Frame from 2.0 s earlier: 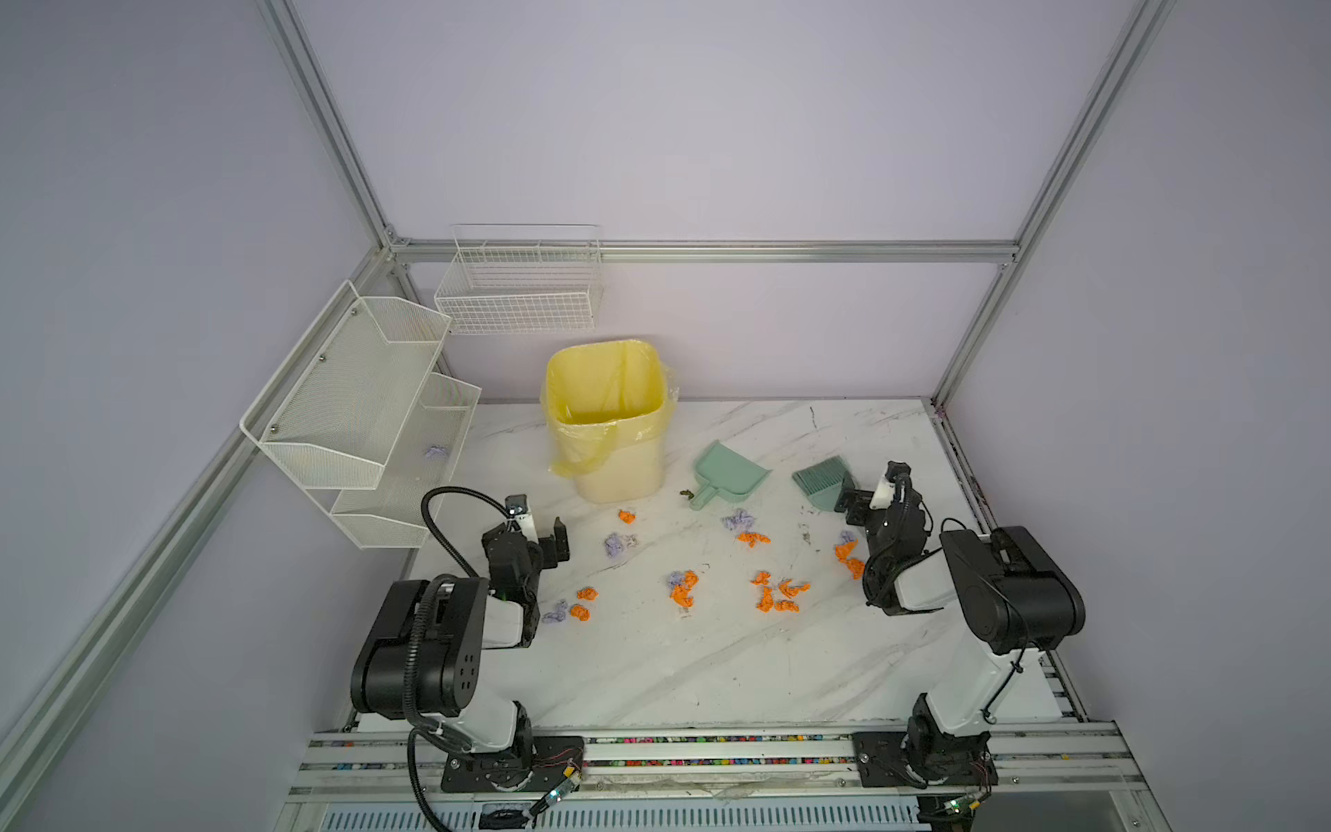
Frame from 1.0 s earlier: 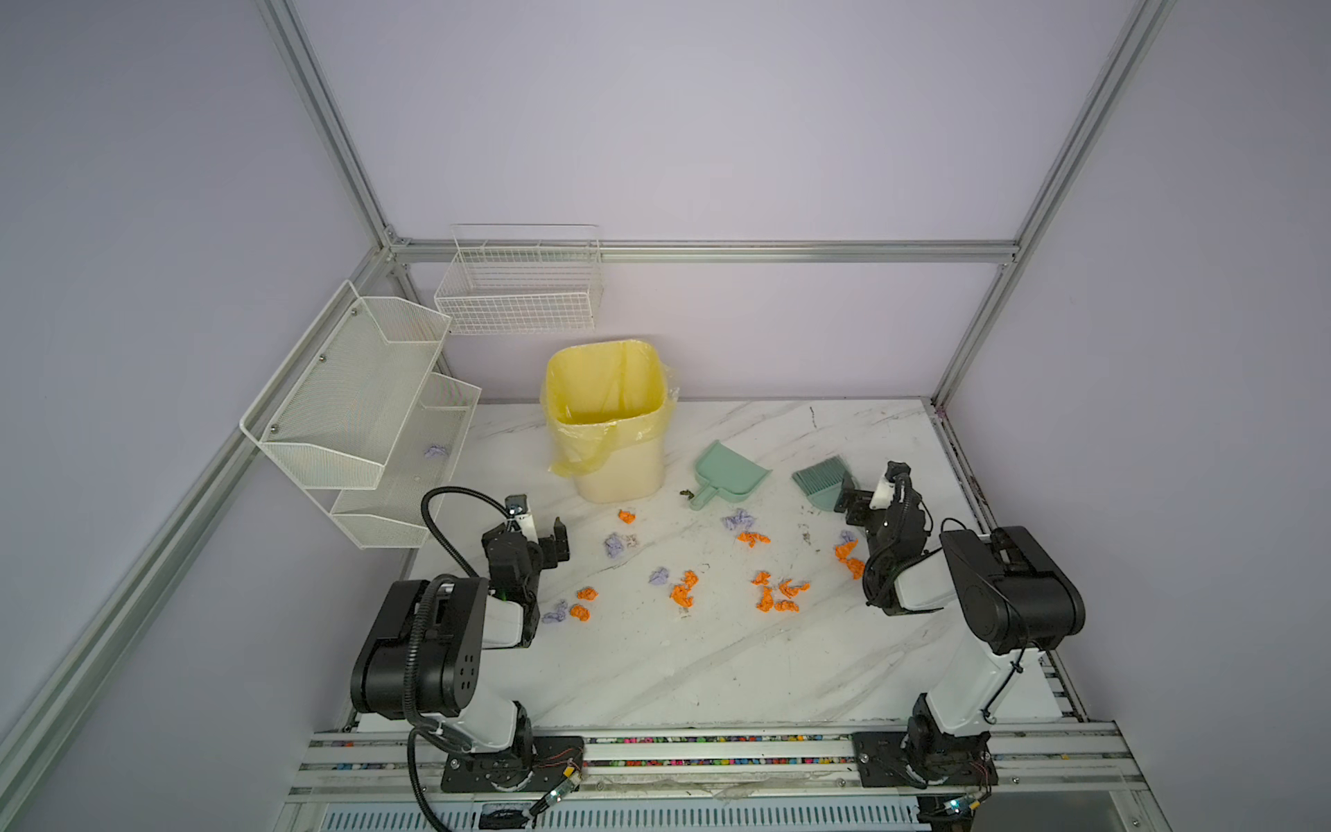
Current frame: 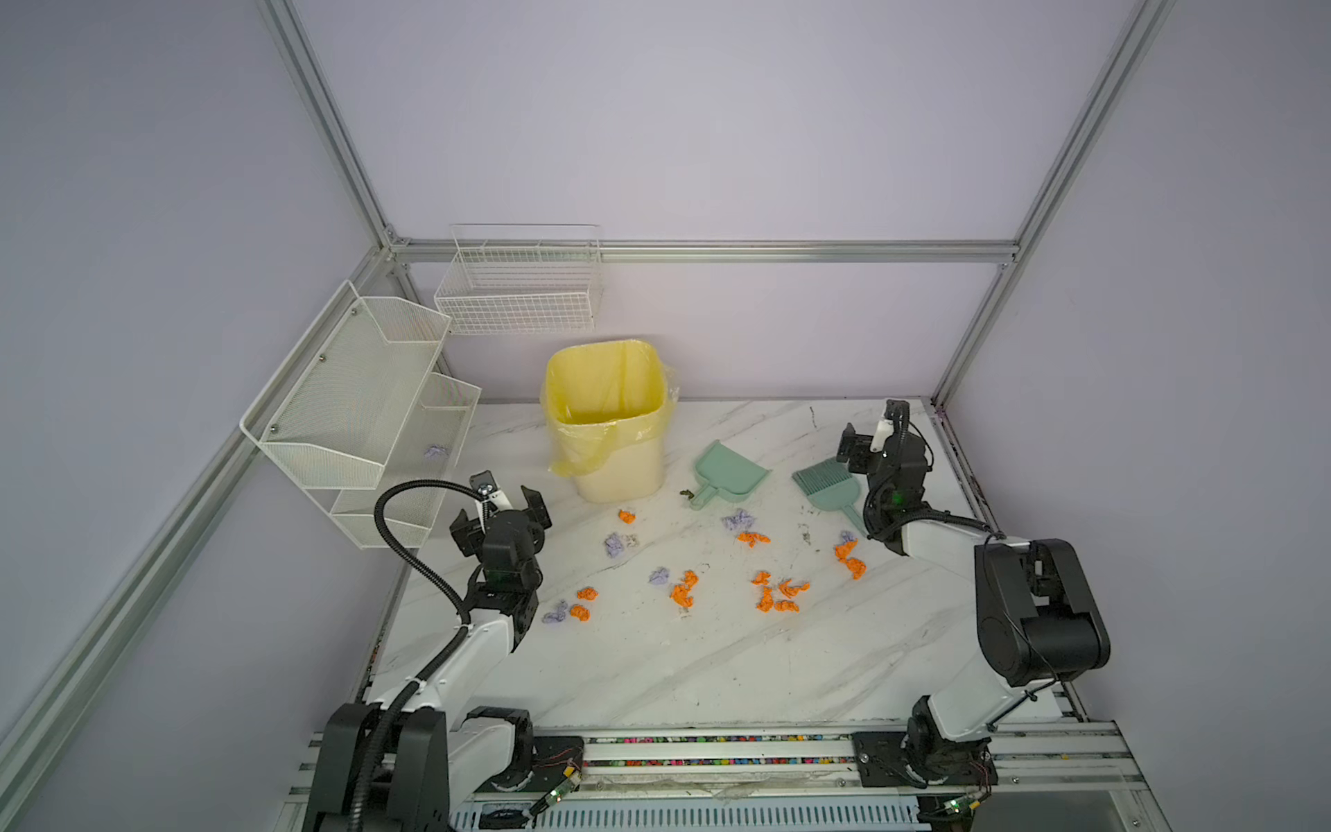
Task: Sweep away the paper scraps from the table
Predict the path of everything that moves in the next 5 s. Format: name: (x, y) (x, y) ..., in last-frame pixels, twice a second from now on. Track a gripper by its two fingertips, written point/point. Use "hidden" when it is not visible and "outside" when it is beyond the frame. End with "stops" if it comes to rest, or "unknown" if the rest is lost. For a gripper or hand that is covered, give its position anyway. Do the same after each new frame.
green hand brush: (830, 489) (830, 489) (830, 489) (830, 489) (830, 489) (830, 487) (834, 462) (836, 436) (811, 451) (788, 454) (785, 458)
robot's left gripper: (466, 510)/(520, 489) (522, 522)/(576, 504) (609, 530)/(663, 531) (650, 530)/(703, 537) (656, 513)/(710, 524) (648, 520)/(702, 532) (653, 521)/(706, 533) (671, 515)/(722, 523) (695, 502)/(744, 500) (722, 492)/(759, 485) (730, 488)/(768, 479)
robot's right gripper: (849, 426)/(898, 430) (838, 455)/(884, 456) (833, 489)/(871, 489) (836, 508)/(864, 508) (837, 515)/(864, 516) (839, 513)/(848, 513) (839, 502)/(847, 502) (843, 466)/(852, 466) (812, 486)/(820, 486) (790, 490)/(797, 490) (786, 492)/(794, 493)

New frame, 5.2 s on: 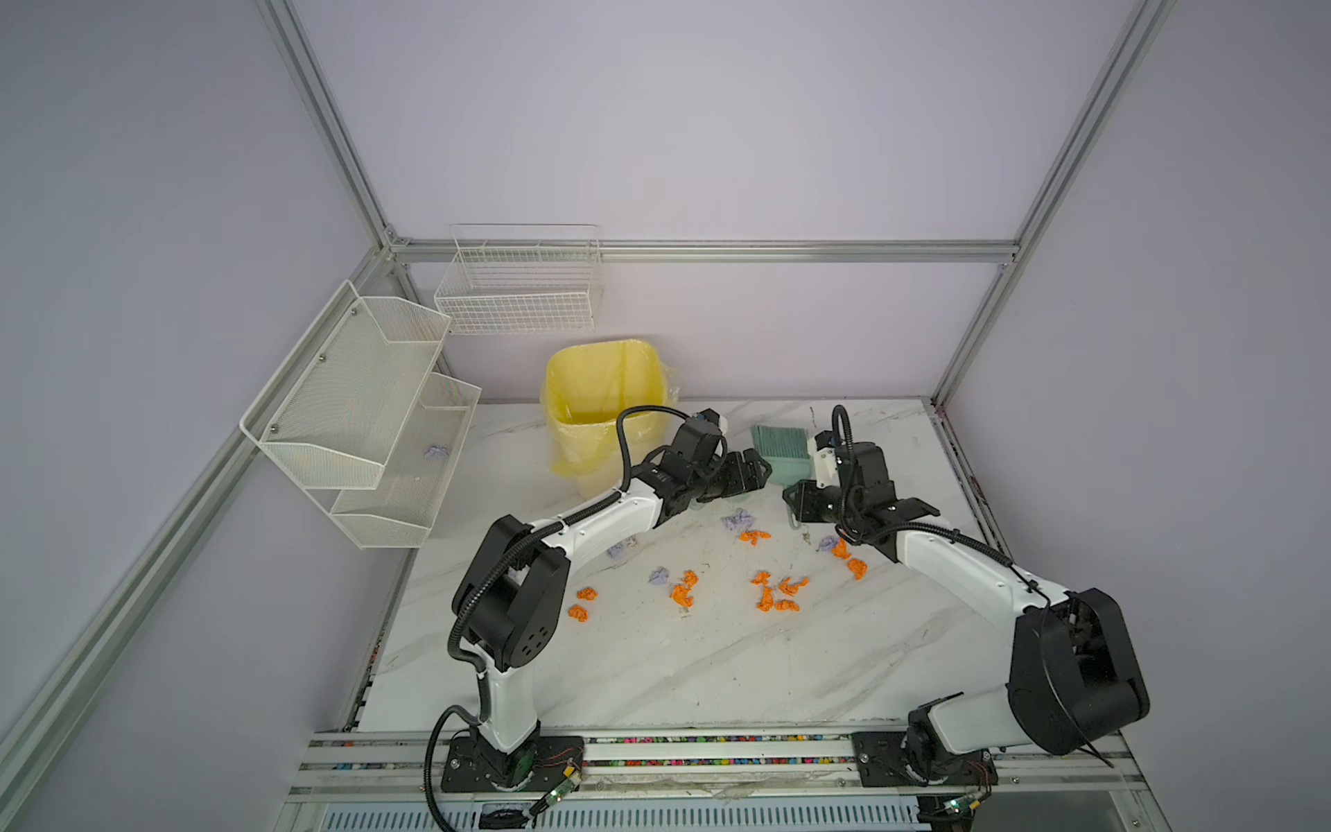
green hand brush: (784, 460) (771, 461) (769, 453) (768, 450) (761, 436) (753, 403) (761, 392) (767, 386) stops
robot's left gripper: (733, 478)/(770, 468) (752, 473)/(770, 465) (760, 470)/(764, 468) (761, 466)/(764, 465) (751, 454)/(753, 453) (748, 420)/(749, 418) (754, 412)/(755, 410) (763, 413)/(764, 411) stops
robot's right gripper: (785, 495)/(792, 495) (775, 497)/(783, 497) (770, 489)/(778, 489) (770, 487)/(778, 488) (758, 480)/(782, 481) (786, 473)/(802, 487) (796, 450)/(796, 460) (791, 448)/(789, 454) (792, 447)/(791, 449) (794, 433)/(793, 436) (791, 430)/(790, 432)

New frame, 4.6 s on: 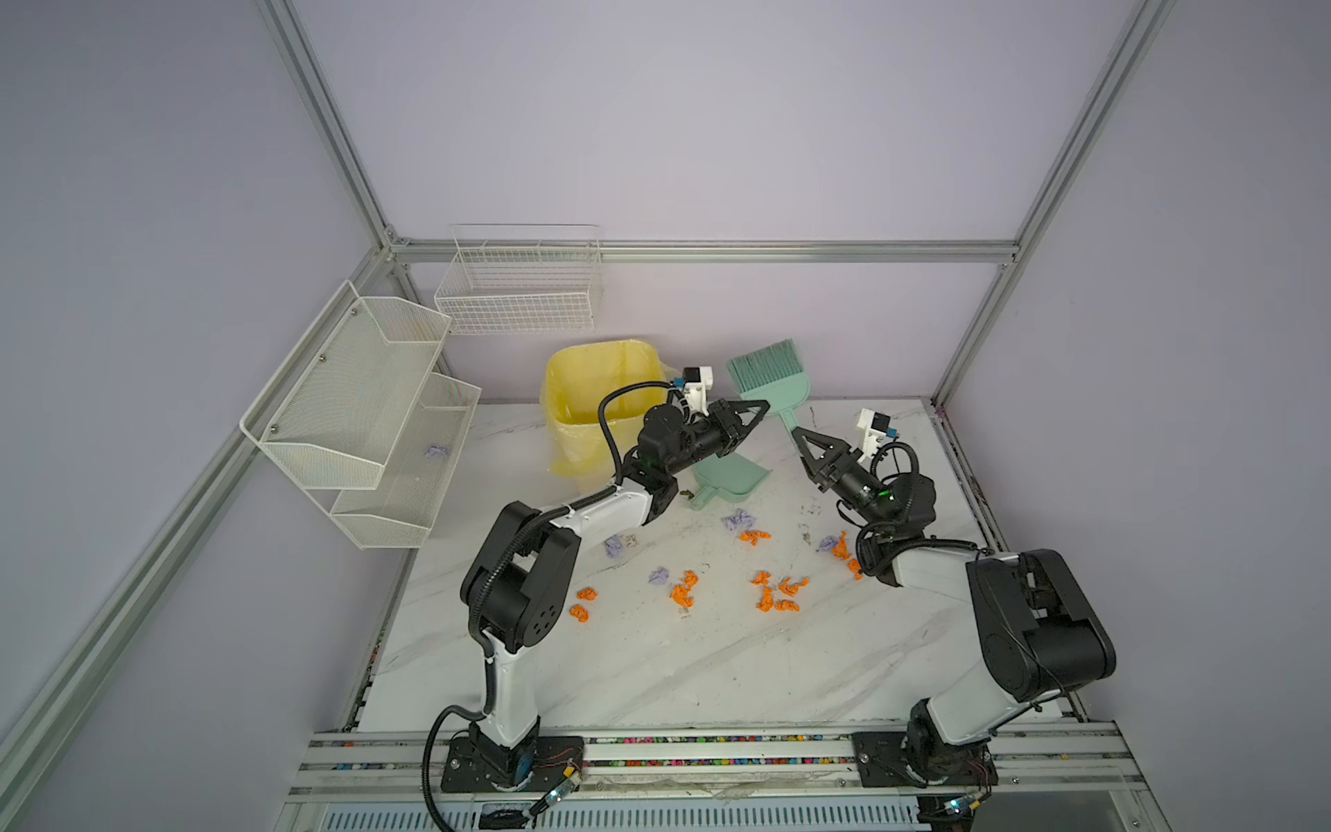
green hand brush: (774, 383) (774, 383) (774, 383) (772, 385) (780, 388) (794, 391) stops
robot's left gripper: (767, 407)/(768, 406) (767, 407)/(768, 406) (767, 407)/(768, 406) (764, 417)/(770, 409) (737, 446)/(764, 432) (689, 487)/(734, 485) (673, 504)/(714, 509) (674, 494)/(708, 502) (680, 493)/(707, 499) (681, 499)/(700, 505) (694, 508)/(713, 513)
robot's right gripper: (793, 432)/(792, 434) (791, 430)/(789, 432) (790, 430)/(789, 432) (789, 433)/(788, 433) (815, 410)/(816, 410) (820, 426)/(821, 427) (820, 435)/(821, 436) stops

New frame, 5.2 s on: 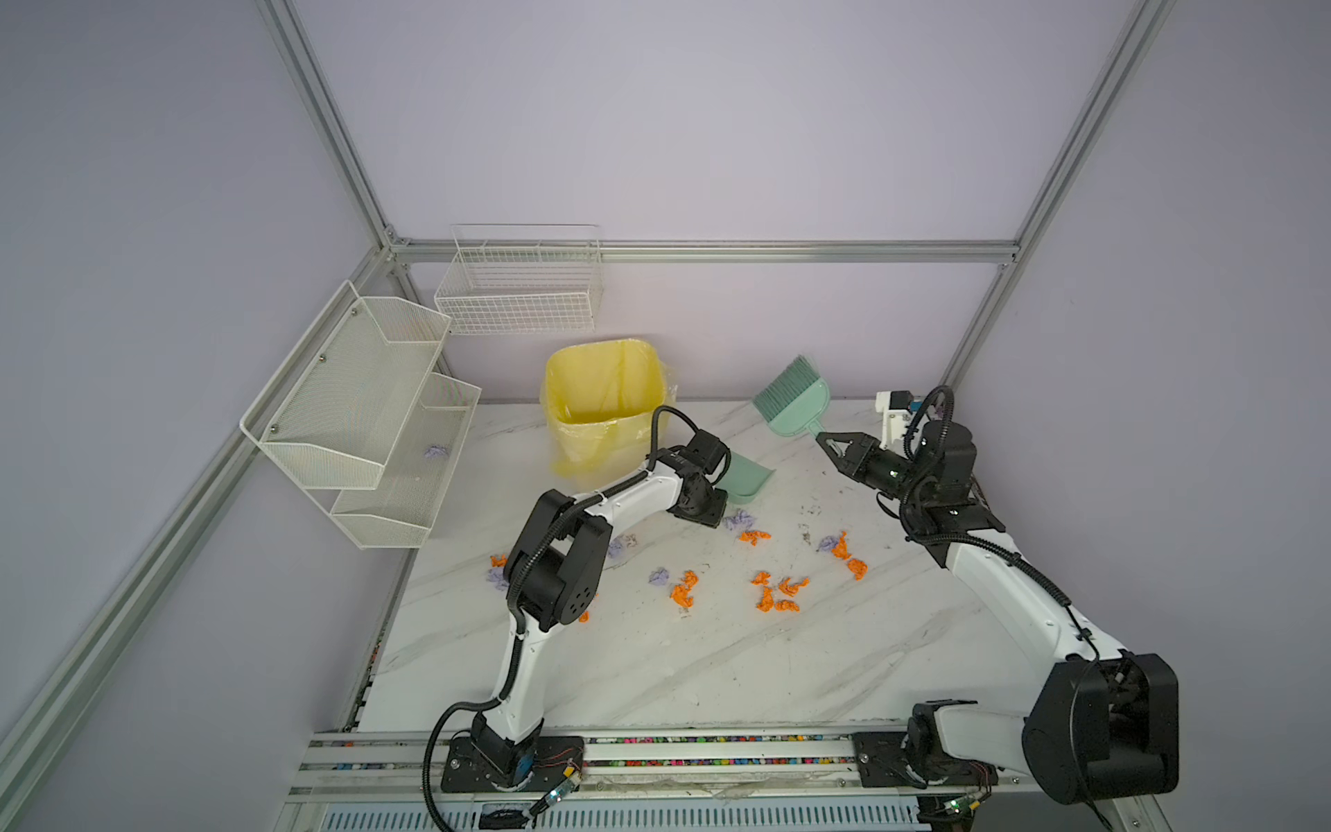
green hand brush: (794, 399) (794, 399) (794, 399) (794, 399) (794, 399) (794, 399) (815, 378) (788, 398) (764, 428) (750, 460) (743, 489)
green dustpan: (734, 478) (734, 478) (734, 478) (734, 478) (732, 475) (734, 473) (736, 444) (722, 471) (702, 492) (683, 523) (674, 558)
robot's left gripper: (701, 512)/(719, 517) (697, 489)/(719, 493) (697, 504)/(713, 507) (703, 506)/(711, 508) (708, 509)/(709, 510) (710, 510)/(710, 510) (714, 490)/(715, 490) (686, 518)/(687, 518) (664, 545)/(665, 545) (642, 571)/(643, 571) (634, 610)/(635, 610)
robot's right gripper: (820, 437)/(821, 438) (819, 438)/(820, 439) (819, 438)/(820, 439) (819, 438)/(820, 439) (819, 438)/(820, 439) (820, 438)/(821, 439) (836, 418)/(838, 419) (806, 430)/(808, 430) (788, 449)/(790, 449) (770, 481)/(772, 480) (769, 504)/(771, 504)

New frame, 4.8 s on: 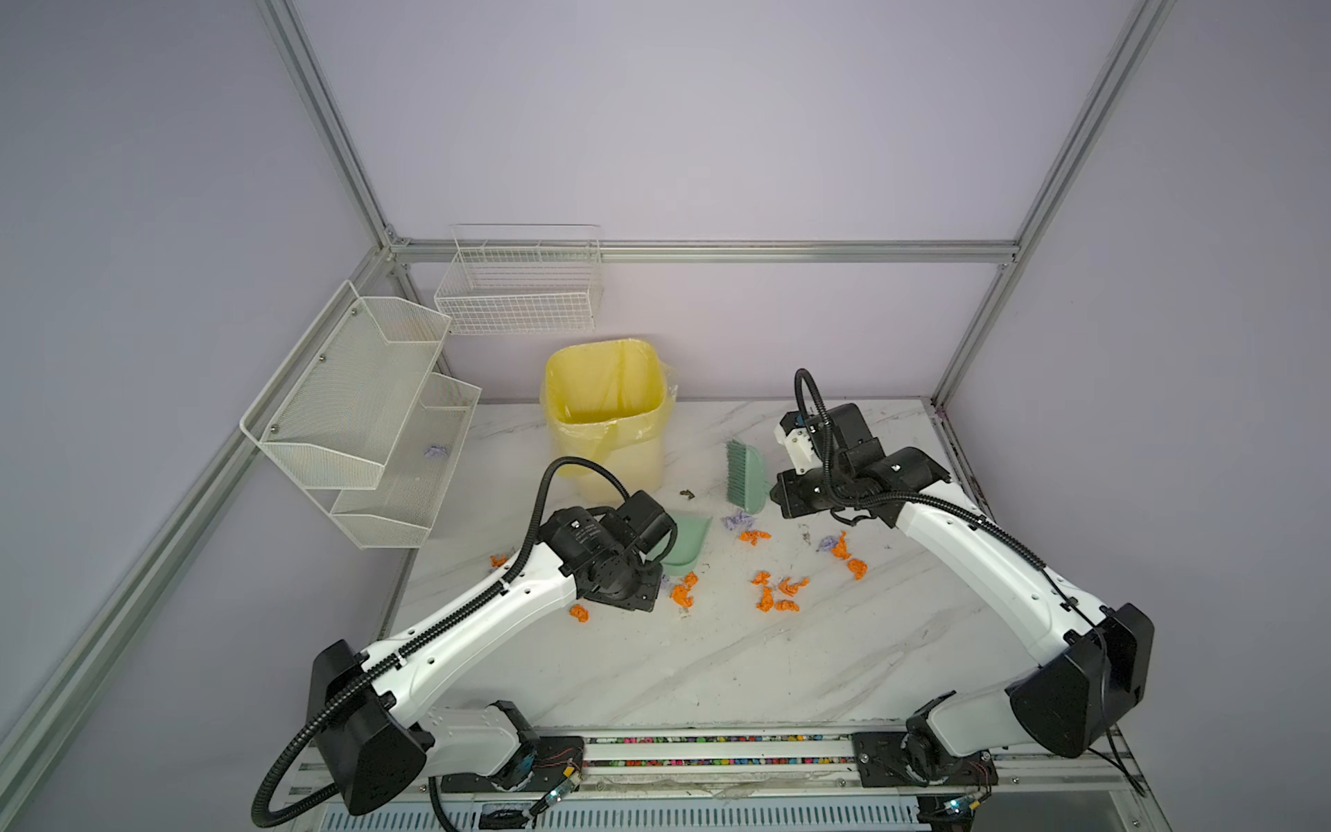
green hand brush: (751, 478) (732, 504) (719, 516) (709, 528) (707, 537) (703, 541) (701, 543) (701, 543) (701, 543) (698, 544) (680, 566)
green dustpan: (676, 541) (670, 583) (658, 609) (657, 620) (659, 618) (657, 618) (656, 616) (662, 622) (668, 637) (662, 635) (658, 625)
robot's left gripper: (636, 593)/(637, 594) (634, 637)/(635, 637) (615, 673)/(616, 673) (620, 682)/(621, 682) (625, 682)/(626, 683) (621, 681)/(622, 681) (614, 685)/(615, 686) (617, 684)/(618, 684) (628, 699)/(629, 699) (631, 702)/(631, 702) (628, 687)/(629, 687)
robot's right gripper: (772, 496)/(774, 496) (757, 518)/(759, 518) (741, 528)/(743, 527) (732, 542)/(734, 540) (729, 548)/(731, 546) (723, 556)/(724, 555) (724, 556)/(726, 554) (725, 555)/(727, 553) (725, 554)/(727, 553) (724, 553)/(726, 552) (708, 576)/(710, 574)

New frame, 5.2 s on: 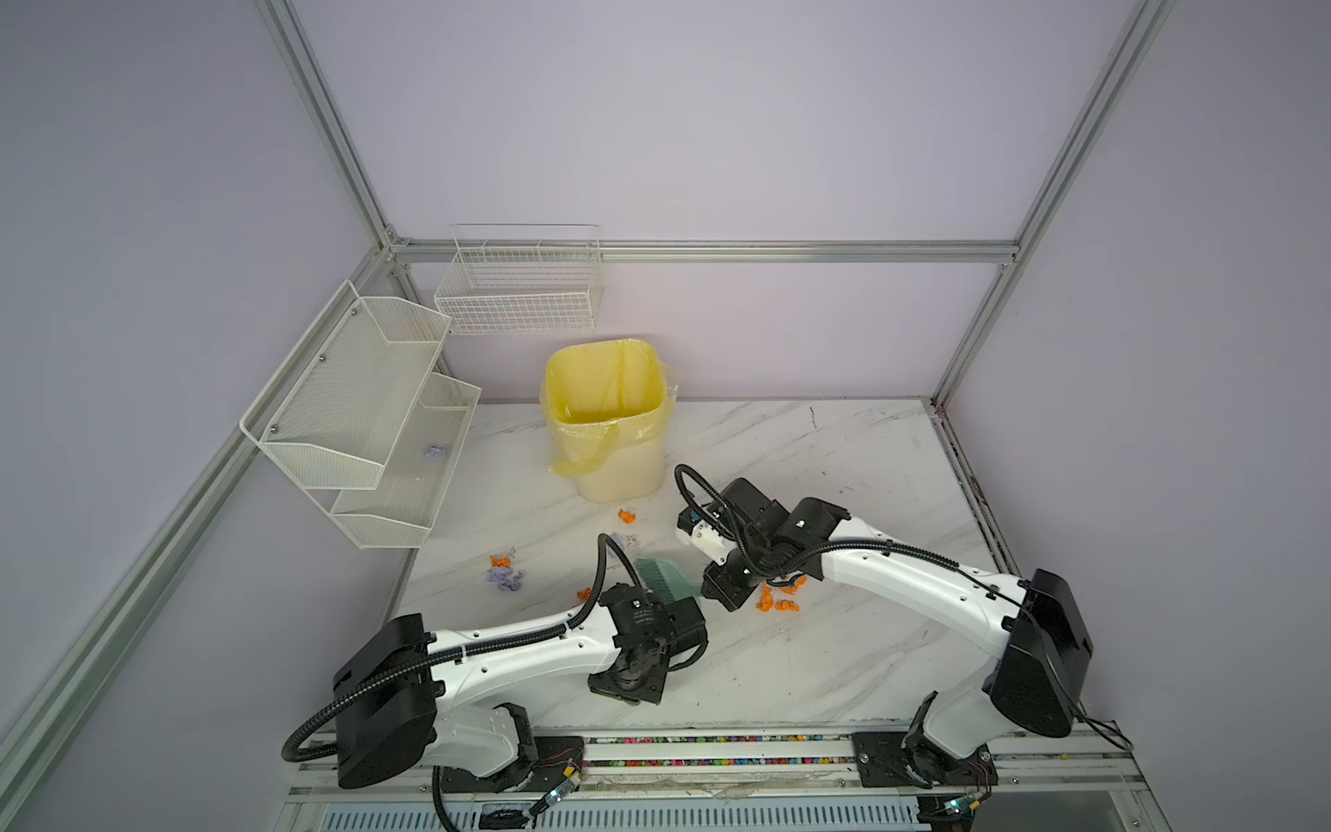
green hand brush: (668, 584) (676, 577) (693, 549) (671, 539) (661, 543) (660, 575) (672, 563) (673, 558) (722, 534) (711, 513) (735, 541)
small orange paper scrap: hidden hidden hidden (665, 584) (663, 582) hidden hidden hidden (707, 576) (688, 547) hidden
robot's left gripper: (628, 690)/(629, 690) (633, 687)/(634, 687) (624, 685)/(625, 685) (632, 685)/(633, 685) (631, 681)/(632, 682) (632, 680)/(633, 681) (629, 675)/(630, 675) (633, 667)/(634, 668) (640, 651)/(641, 652) (651, 639)/(652, 639) (656, 606)/(657, 606)
robot's right gripper: (705, 595)/(706, 593) (719, 586)/(720, 584) (724, 564)/(726, 563) (698, 552)/(699, 550) (690, 557)/(692, 555) (694, 592)/(695, 590) (709, 580)/(711, 578) (707, 580)/(709, 579) (756, 561)/(758, 560) (731, 535)/(733, 534) (765, 570)/(767, 570)

